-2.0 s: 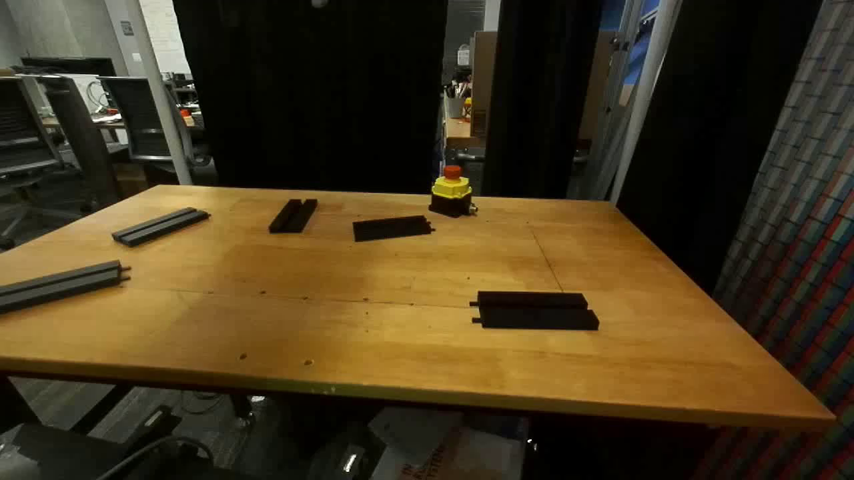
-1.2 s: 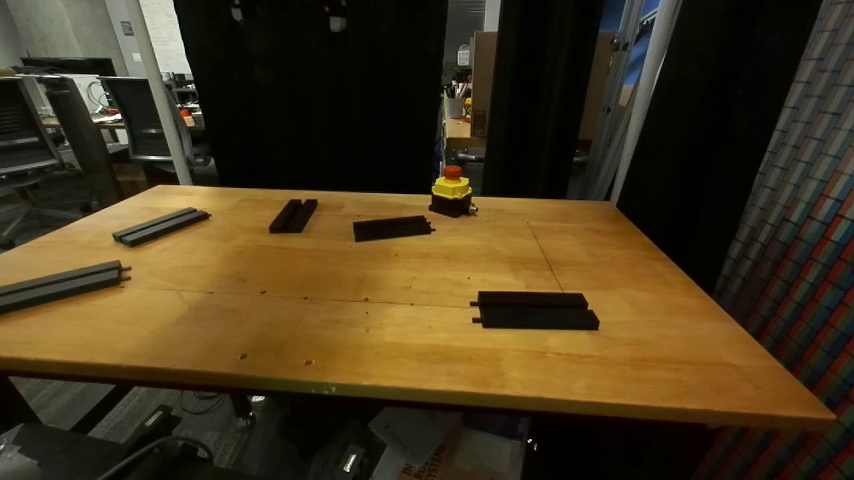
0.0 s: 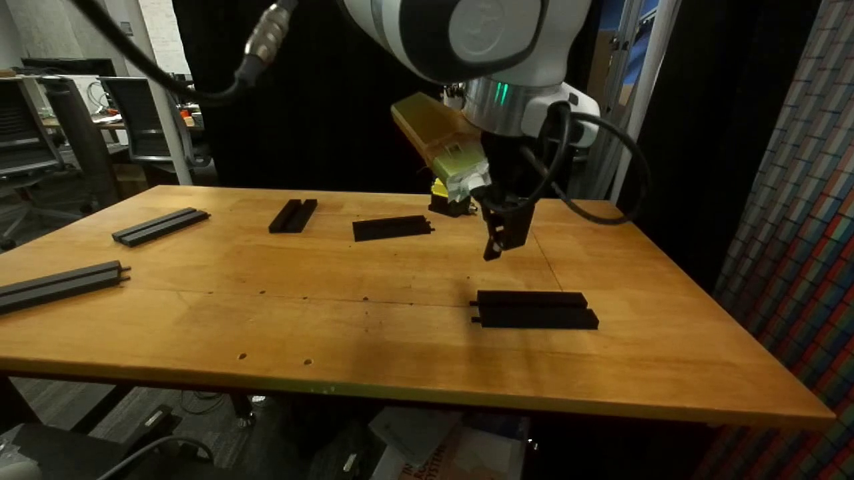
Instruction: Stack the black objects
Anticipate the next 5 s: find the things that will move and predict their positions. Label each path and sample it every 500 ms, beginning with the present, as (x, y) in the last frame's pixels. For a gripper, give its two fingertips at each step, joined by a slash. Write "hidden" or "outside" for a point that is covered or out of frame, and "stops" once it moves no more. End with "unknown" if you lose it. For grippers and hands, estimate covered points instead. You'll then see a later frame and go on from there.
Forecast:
black track piece: (535, 309) (535, 309) (535, 309) (535, 309) (535, 309) (534, 309) (506, 295) (469, 276) (440, 259) (423, 234) (411, 217)
gripper: (493, 257)/(460, 215) (513, 287)/(498, 246) (517, 298)/(510, 258) (517, 307)/(509, 268) (534, 330)/(519, 290) (541, 339)/(523, 300) (520, 316)/(507, 288) (469, 293)/(456, 269) (443, 274)/(429, 254) (433, 244)/(417, 227) (419, 229)/(402, 214)

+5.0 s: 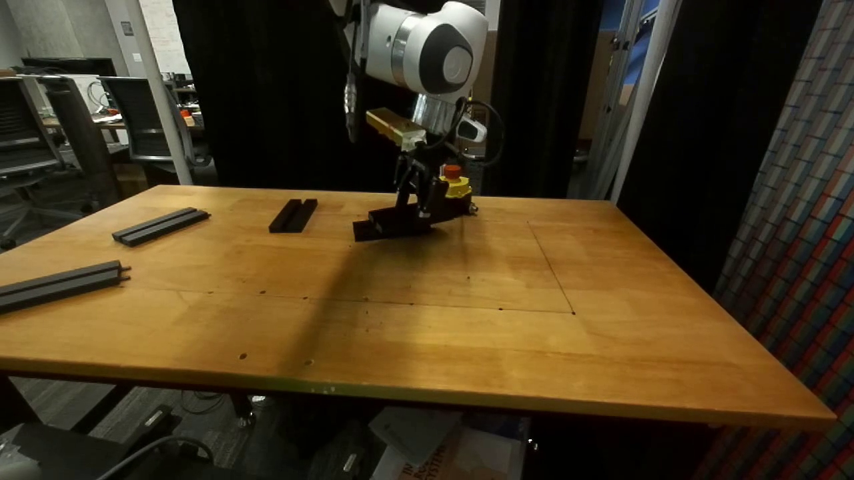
black track piece: (411, 217) (404, 219) (392, 217) (393, 217) (392, 219) stops
gripper: (419, 229)/(402, 214) (410, 232)/(397, 216) (397, 229)/(388, 213) (396, 228)/(389, 213) (395, 231)/(388, 216) (390, 232)/(384, 217) (389, 237)/(380, 217) (404, 230)/(388, 213) (394, 229)/(378, 215) (412, 215)/(398, 203) (398, 216)/(384, 202)

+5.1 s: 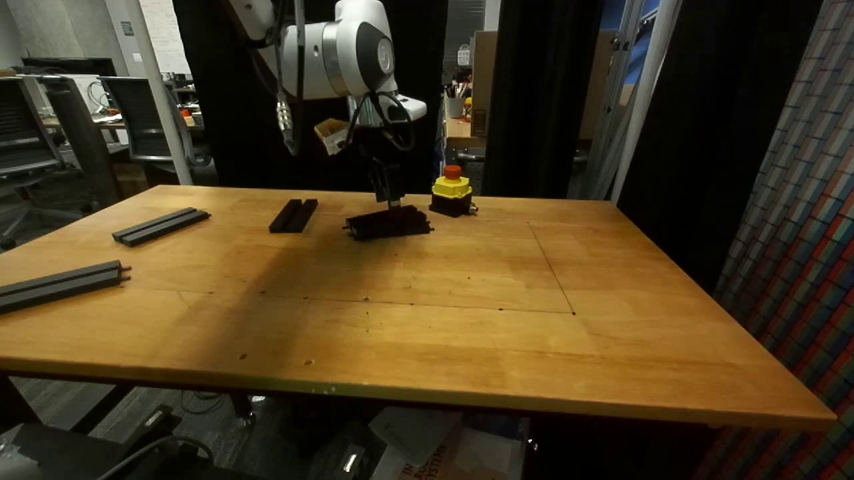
gripper: (397, 217)/(384, 202) (398, 223)/(382, 207) (391, 221)/(373, 205) (390, 223)/(372, 207) (394, 231)/(374, 215) (392, 225)/(372, 209) (392, 231)/(371, 216) (395, 236)/(375, 221) (402, 237)/(387, 226) stops

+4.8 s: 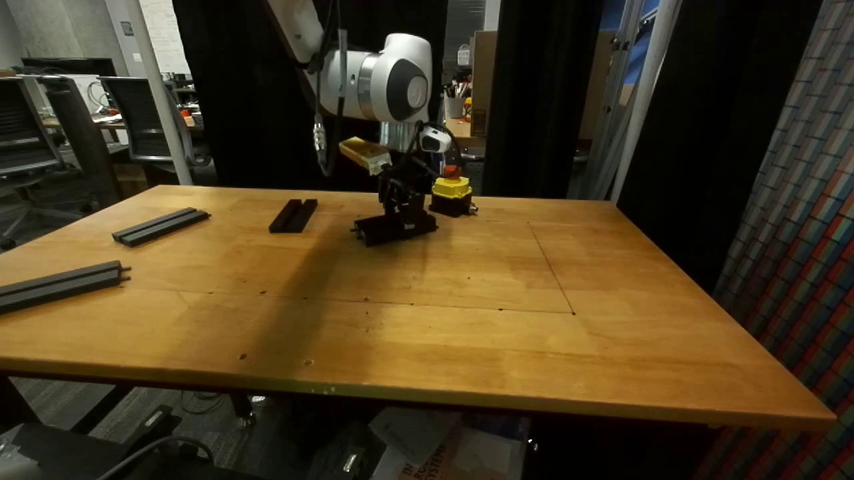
black track piece: (395, 224) (375, 224) (337, 207) (305, 203) (295, 204) stops
black track piece: (399, 232) (378, 232) (339, 215) (307, 211) (297, 211) stops
gripper: (407, 239)/(392, 227) (394, 237)/(372, 228) (353, 217)/(329, 212) (325, 208)/(297, 206) (318, 206)/(289, 206) (312, 207)/(281, 208) (310, 208)/(281, 209) (311, 209)/(281, 210) (311, 210)/(281, 212) (316, 211)/(277, 214) (321, 209)/(281, 212)

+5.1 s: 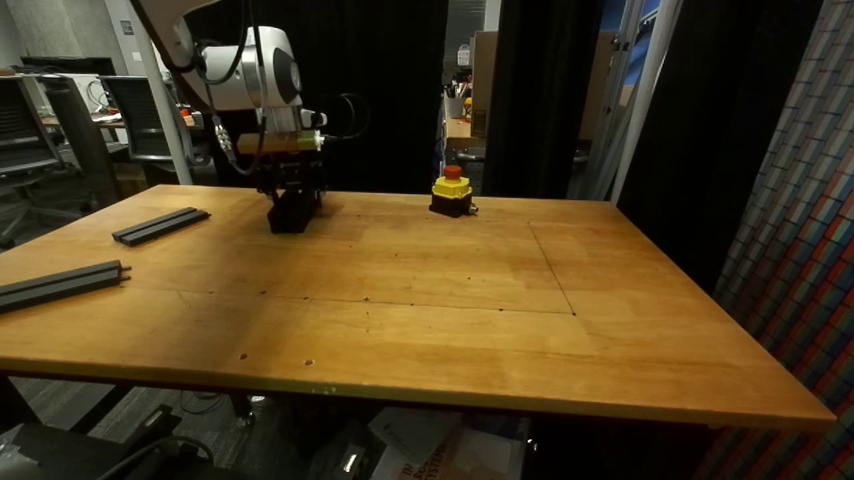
gripper: (321, 207)/(282, 211) (313, 185)/(275, 188) (264, 170)/(222, 169) (214, 180)/(175, 172) (188, 201)/(158, 190) (181, 198)/(159, 189) (171, 191)/(153, 184) (176, 194)/(160, 188) (186, 208)/(171, 200) (204, 220)/(184, 211) (191, 205)/(167, 197)

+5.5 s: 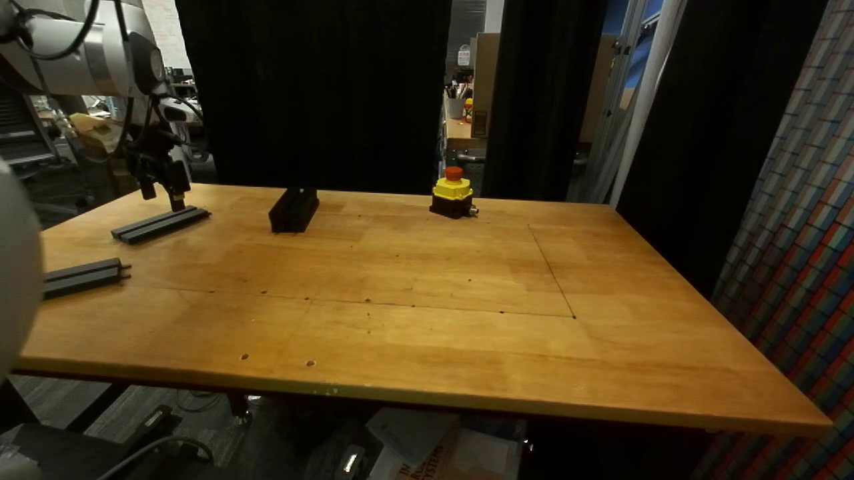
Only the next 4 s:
gripper: (181, 209)/(153, 199) (193, 222)/(166, 211) (187, 226)/(158, 215) (180, 221)/(151, 210) (179, 223)/(149, 212) (176, 225)/(152, 216) (181, 222)/(165, 216) (189, 215)/(180, 207) (180, 223)/(173, 210)

